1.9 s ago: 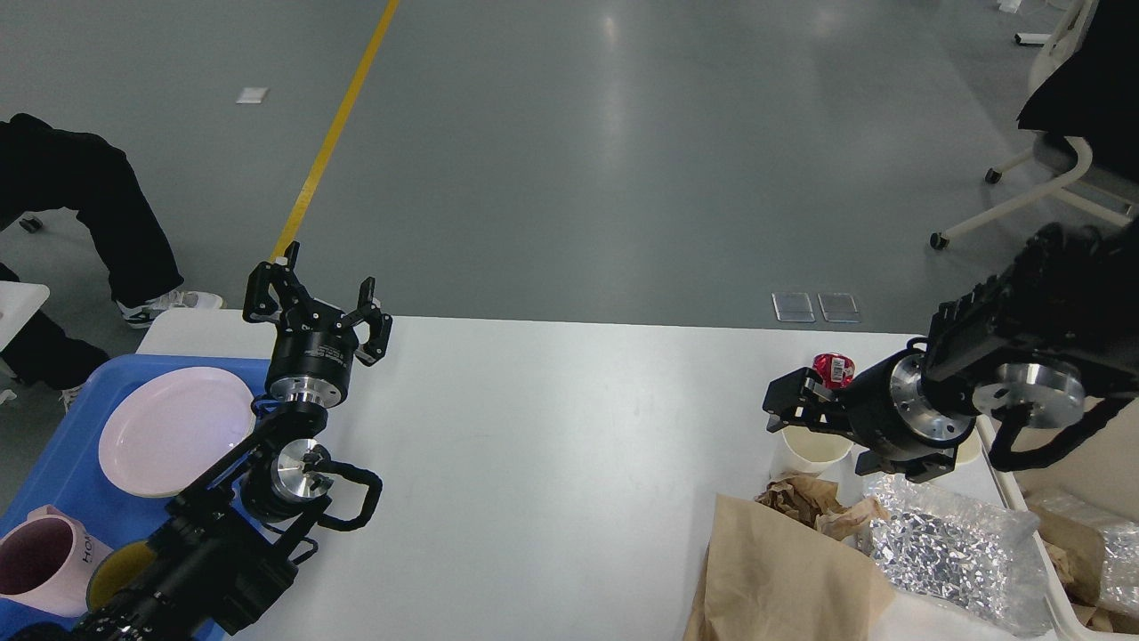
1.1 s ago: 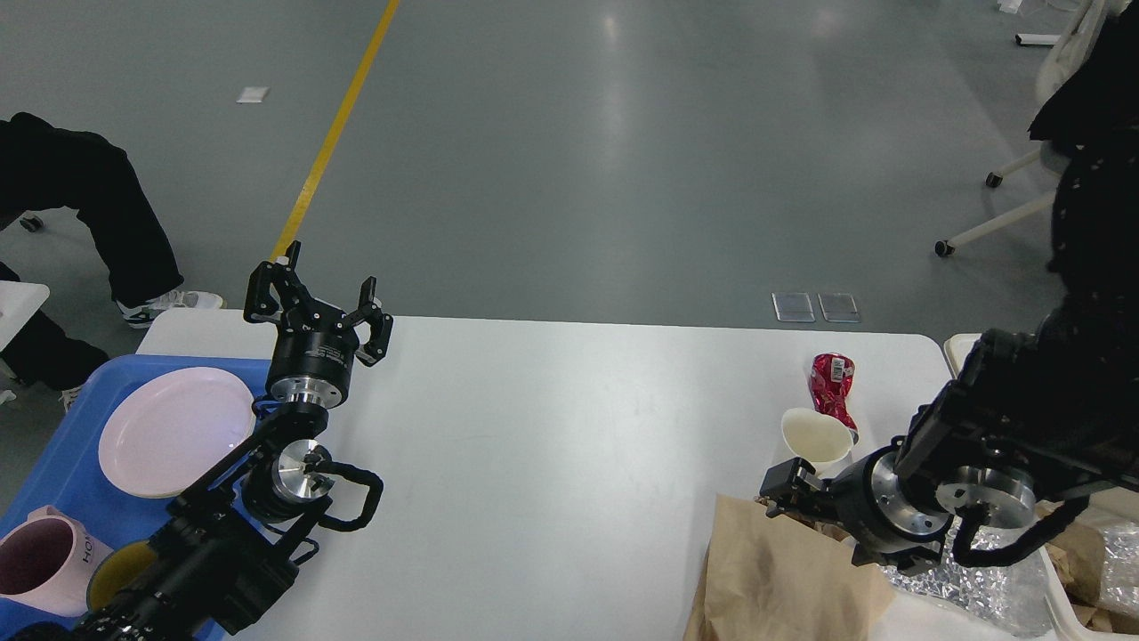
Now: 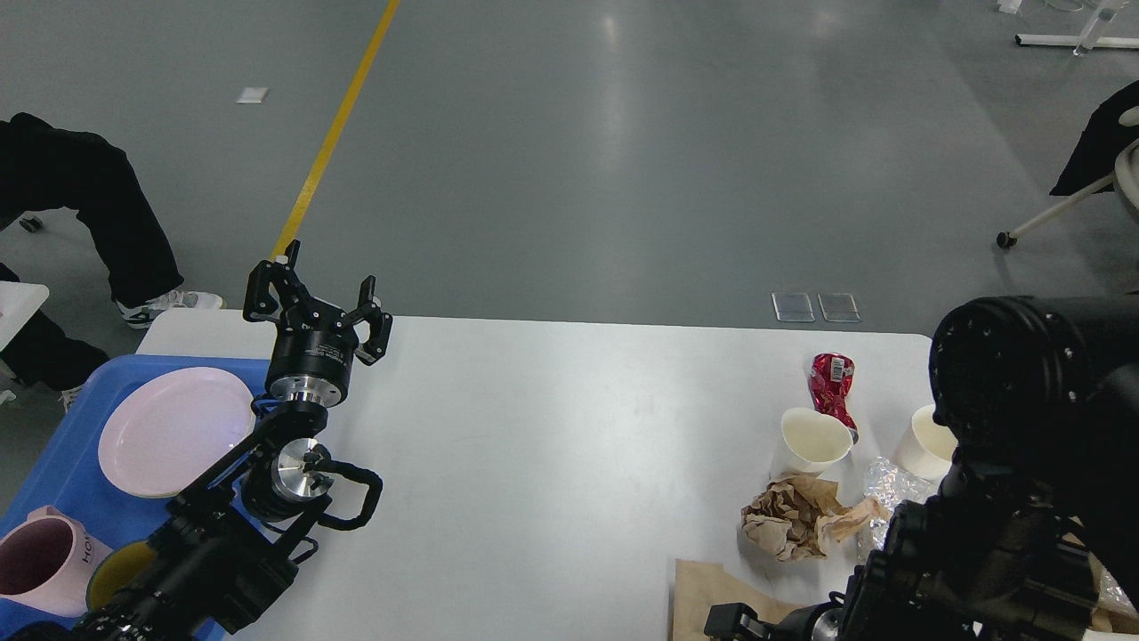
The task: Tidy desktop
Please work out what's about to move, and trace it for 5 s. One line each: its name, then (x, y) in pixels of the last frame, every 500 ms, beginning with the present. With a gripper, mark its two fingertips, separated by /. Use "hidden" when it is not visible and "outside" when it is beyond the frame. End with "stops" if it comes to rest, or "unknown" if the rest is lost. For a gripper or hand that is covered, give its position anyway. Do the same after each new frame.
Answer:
brown paper bag: (755, 621) (732, 628) (723, 634) (732, 623) (767, 577) (875, 486) (1011, 370) (1116, 418) (1114, 519) (1090, 527) (1059, 504)
white paper cup: (812, 449) (812, 449) (812, 449) (812, 449) (807, 411) stops
crumpled brown paper: (806, 516) (806, 516) (806, 516) (806, 516) (808, 490) stops
robot's right gripper: (713, 639)/outside outside outside outside (733, 570)/(733, 570) (806, 453)/(806, 453) (952, 331)/(952, 331) outside outside (1127, 451)/outside (1062, 344)/(1127, 389)

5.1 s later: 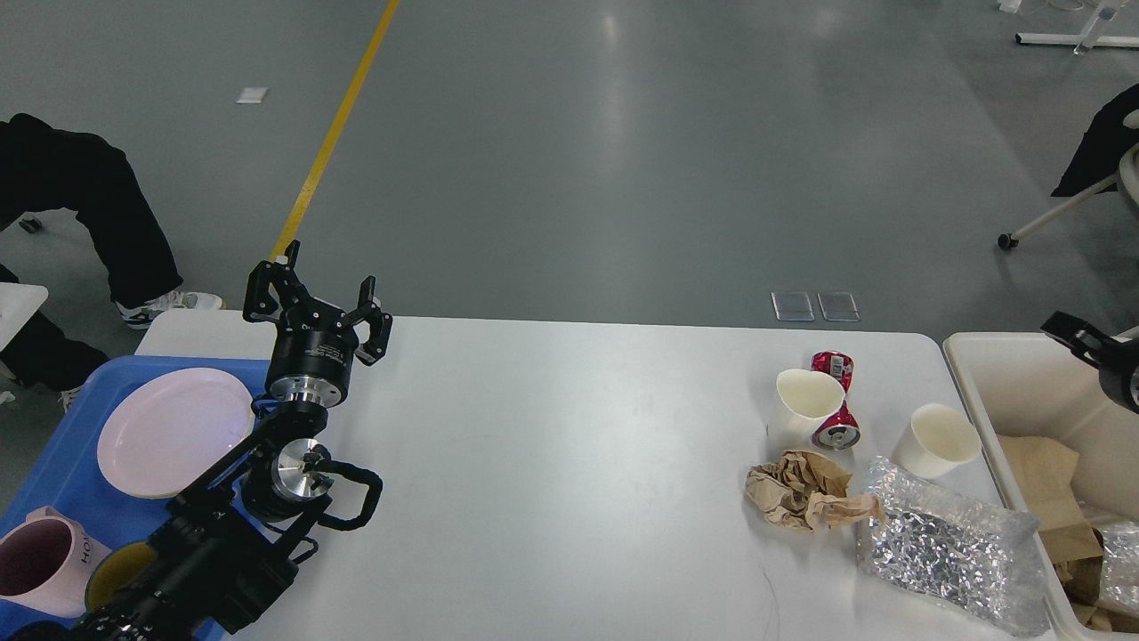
white paper cup: (938, 442) (938, 442) (938, 442) (938, 442) (938, 443) (938, 450) (933, 463) (946, 454) (980, 435) (949, 408) (1015, 433)
robot's right gripper: (1051, 324)/(1117, 368) (904, 288)/(974, 320) (833, 375)/(904, 409) (897, 387)/(967, 412) (875, 402)/(943, 423) (891, 421)/(941, 444) (891, 440)/(891, 440) (911, 438)/(911, 438) (956, 418)/(956, 418) (932, 392)/(932, 392) (991, 430)/(991, 430)

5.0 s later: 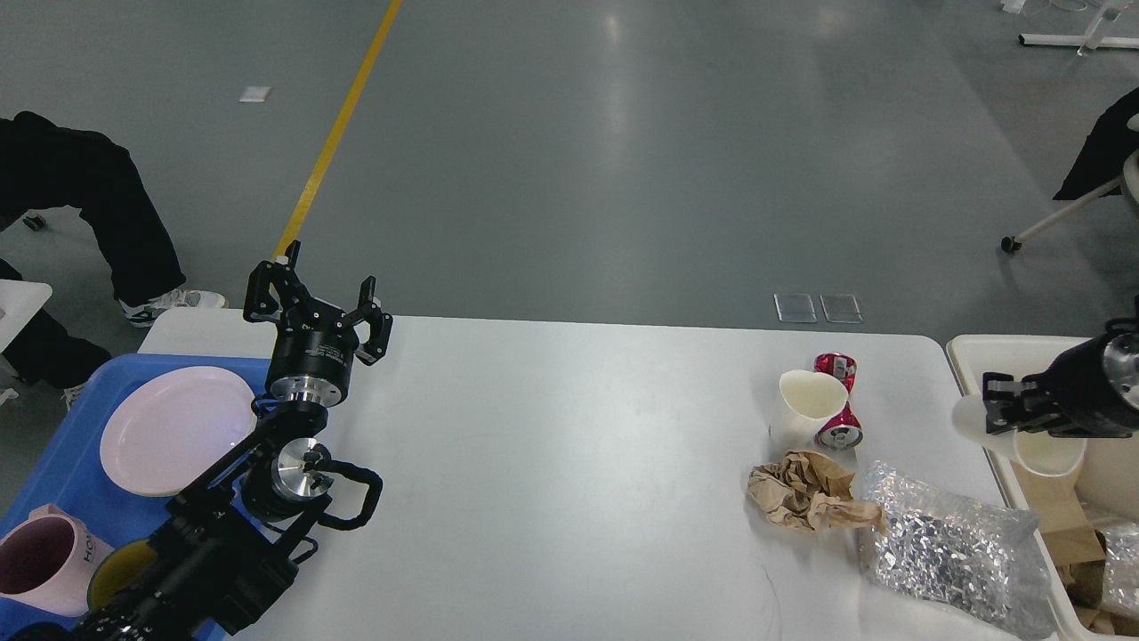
white paper cup: (1022, 436) hidden (1114, 475) (1112, 501) (1112, 504) (1112, 504) hidden hidden hidden hidden hidden
robot's right gripper: (1015, 433)/(1015, 433) outside (1092, 435)/outside (1080, 437)/outside (1076, 429)/outside (1026, 354)/(1097, 388) (891, 307)/(959, 341) (814, 411)/(889, 430) (841, 392)/(910, 410) (837, 402)/(901, 429) (838, 428)/(838, 428)

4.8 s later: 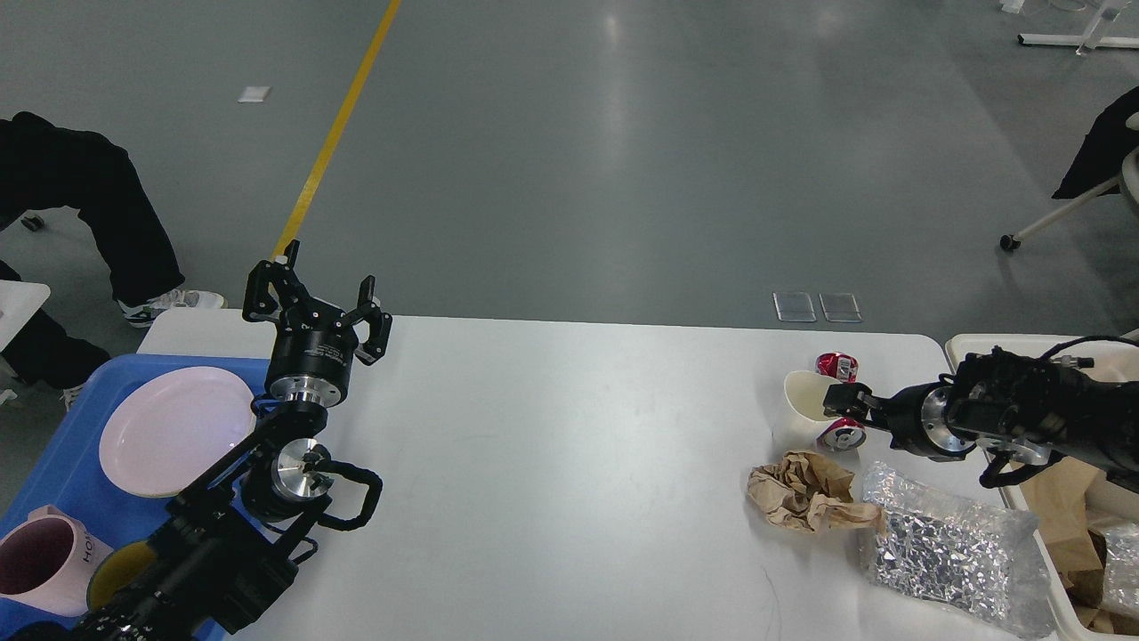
white paper cup: (810, 410) (815, 418) (837, 402) (829, 385) (878, 388) (969, 422) (1059, 456) hidden hidden hidden hidden
robot's right gripper: (833, 414)/(878, 435) (834, 426)/(834, 426) (847, 419)/(847, 419) (845, 377)/(845, 377) (943, 369)/(943, 369) outside (1107, 401)/outside (1084, 348)/outside (850, 334)/(925, 369) (864, 423)/(939, 458) (833, 461)/(901, 494)

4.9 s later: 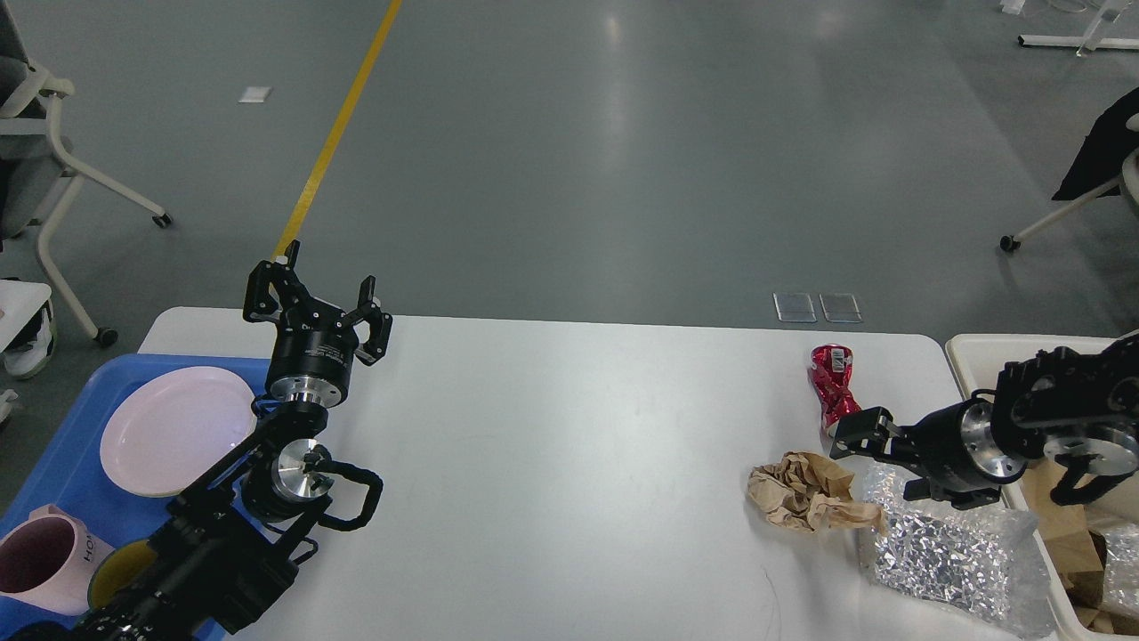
crumpled brown paper: (810, 491) (810, 492) (810, 493) (811, 494) (874, 487) (922, 451) (876, 382) (914, 386) (1114, 383) (1069, 438) (1034, 482)
silver foil bubble bag: (950, 550) (950, 552) (950, 553) (953, 555) (1011, 521) (1052, 460) (1006, 392) (1006, 394) hidden (1112, 475) (1102, 516)
robot's right gripper: (832, 453)/(900, 490) (840, 483)/(905, 512) (845, 500)/(890, 520) (869, 514)/(869, 514) (868, 512)/(868, 512) (974, 400)/(974, 400) (844, 338)/(844, 338) (949, 339)/(949, 339) outside (1124, 379)/outside (1100, 378)/outside

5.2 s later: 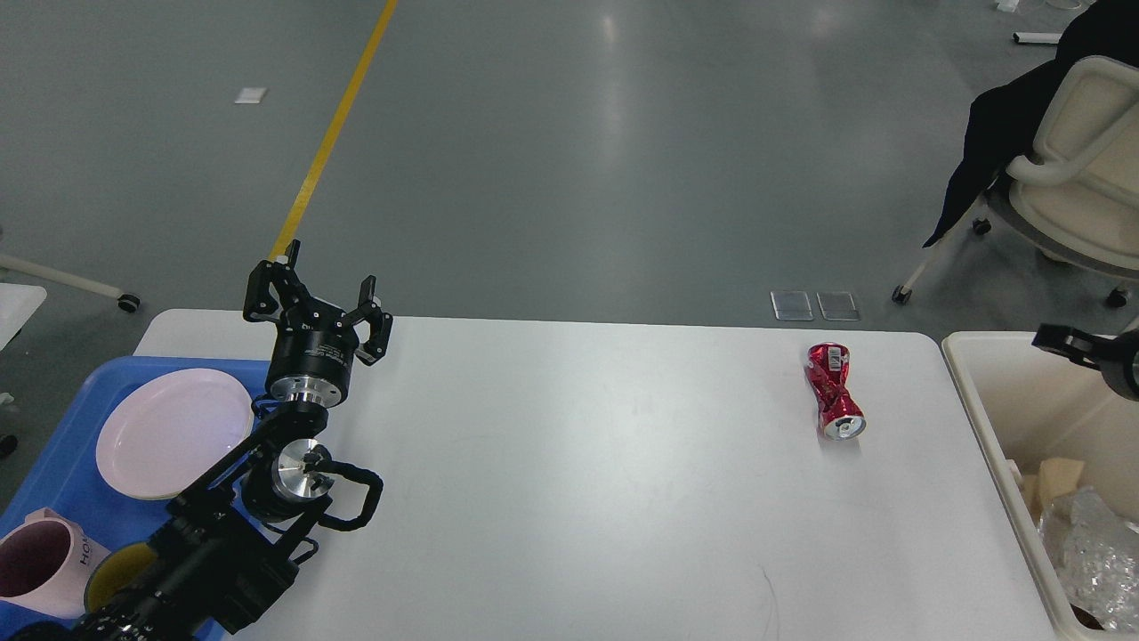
crushed red can: (836, 392) (836, 392) (836, 392) (836, 392) (836, 392) (836, 392) (832, 387) (844, 386) (860, 385) (866, 385) (947, 379)
robot's right gripper: (1054, 346)/(1135, 375) (849, 351)/(928, 381) (846, 362)/(920, 382) (851, 379)/(917, 400) (816, 389)/(878, 411) (815, 406)/(868, 426) (820, 405)/(849, 417) (841, 410)/(841, 410) (923, 397)/(923, 397) (890, 410)/(890, 410) (942, 401)/(942, 401)

